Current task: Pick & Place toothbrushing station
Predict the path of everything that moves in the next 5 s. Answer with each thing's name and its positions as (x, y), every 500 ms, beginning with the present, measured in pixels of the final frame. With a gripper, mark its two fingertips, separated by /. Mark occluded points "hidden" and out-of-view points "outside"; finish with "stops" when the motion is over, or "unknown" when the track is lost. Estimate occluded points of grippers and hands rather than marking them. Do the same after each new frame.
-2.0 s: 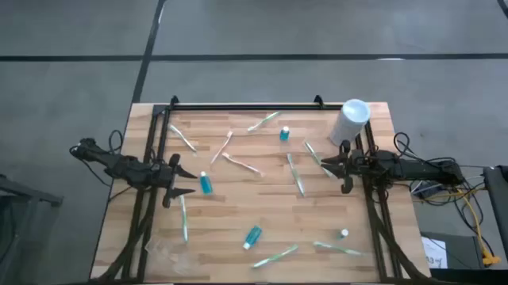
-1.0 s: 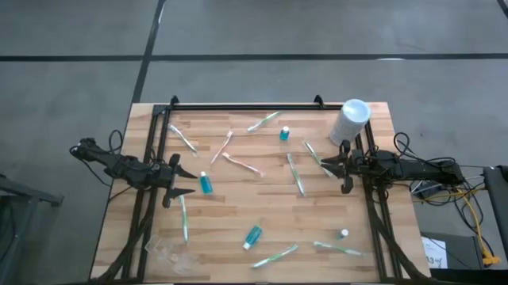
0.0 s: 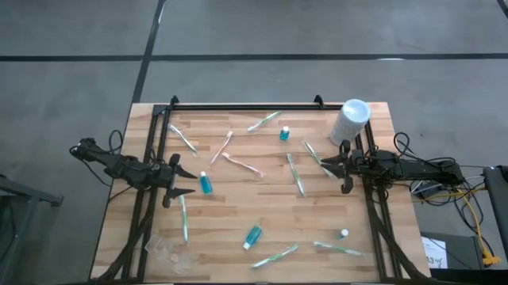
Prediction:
robot's left gripper: (198, 179)/(196, 192) (198, 180)/(196, 192) (198, 180)/(196, 192) (198, 180)/(196, 192) (197, 179)/(196, 190) (197, 177)/(195, 189) (196, 176)/(195, 186) (193, 173)/(192, 184) (193, 173)/(194, 184) (196, 162)/(201, 172) (197, 183)/(198, 195)

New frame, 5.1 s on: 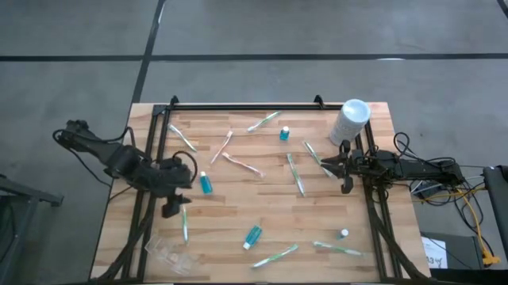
clear plastic organizer: (171, 255) (171, 255) (171, 255) (171, 255) (171, 255) (172, 253) (173, 252) (174, 249) (183, 237) (207, 222) (222, 212)
robot's left gripper: (191, 188)/(191, 201) (176, 218)/(169, 232) (177, 225)/(171, 238) (175, 232)/(169, 245) (178, 235)/(172, 247) (179, 238)/(176, 245) (179, 240)/(178, 243) (179, 241)/(179, 242) (192, 227)/(192, 228) (212, 211)/(211, 212) (223, 200)/(223, 201)

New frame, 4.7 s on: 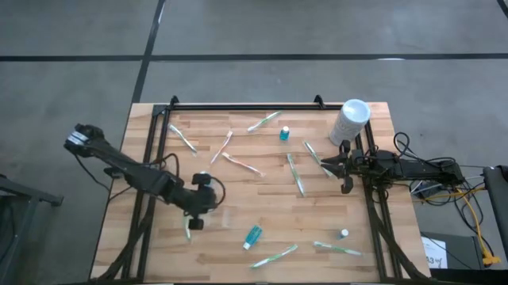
clear plastic organizer: (215, 215) (226, 210) stops
robot's left gripper: (216, 206)/(216, 207) (226, 199)/(226, 200) (228, 200)/(228, 201) (229, 200)/(229, 201) (227, 198)/(227, 202) (216, 185)/(215, 190) (194, 173)/(198, 176) (192, 166)/(202, 167) (194, 168)/(205, 164) (197, 171)/(206, 167) (200, 174)/(208, 169)

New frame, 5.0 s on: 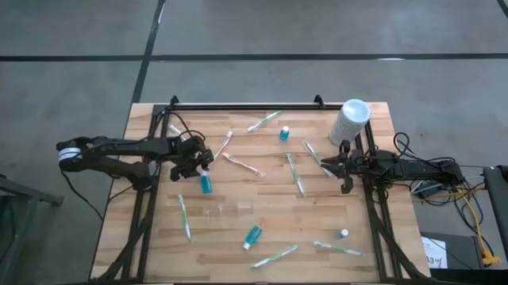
small blue mouthwash bottle: (206, 183) (206, 183) (207, 181) (211, 176) (212, 173) (207, 178) (204, 182) (204, 184) (204, 185) (205, 185) (210, 184)
robot's left gripper: (200, 174)/(208, 169) (201, 174)/(207, 171) (202, 174)/(206, 172) (206, 166)/(210, 164) (208, 160)/(211, 159) (202, 168)/(206, 167) (200, 173)/(204, 172) (201, 174)/(205, 173) (198, 175)/(205, 173) (200, 177)/(206, 174) (203, 176)/(207, 174)

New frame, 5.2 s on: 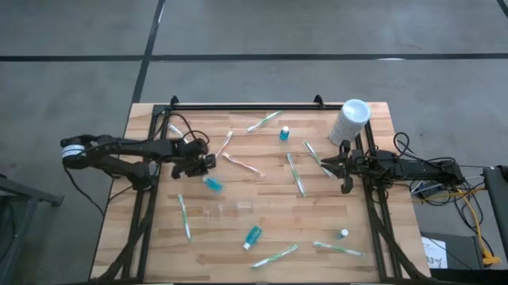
small blue mouthwash bottle: (212, 183) (237, 169) (237, 169) (237, 169) (237, 169) (237, 169) (236, 170) (233, 170) (233, 170) (231, 171) (228, 171)
robot's left gripper: (204, 173)/(207, 172) (209, 167)/(210, 166) (224, 157)/(229, 160) (237, 165)/(236, 175) (247, 168)/(244, 177) (245, 166)/(243, 175) (246, 169)/(244, 179) (245, 171)/(243, 178) (243, 172)/(242, 178) (241, 172)/(239, 180) (239, 172)/(237, 180)

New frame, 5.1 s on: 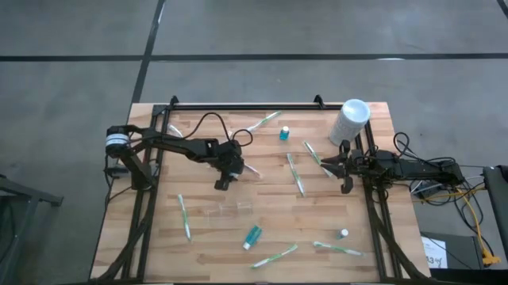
small blue mouthwash bottle: (228, 171) (226, 172) (226, 172) (225, 172) (225, 172) (227, 169) (230, 163) (230, 165) (224, 176) (226, 189) (229, 196)
robot's left gripper: (239, 171)/(237, 179) (237, 171)/(234, 179) (236, 171)/(233, 179) (235, 171)/(233, 178) (235, 172)/(233, 177) (237, 170)/(236, 175) (241, 160)/(240, 166) (239, 156)/(239, 163) (228, 168)/(227, 174) (233, 180)/(232, 187) (236, 193)/(235, 199)

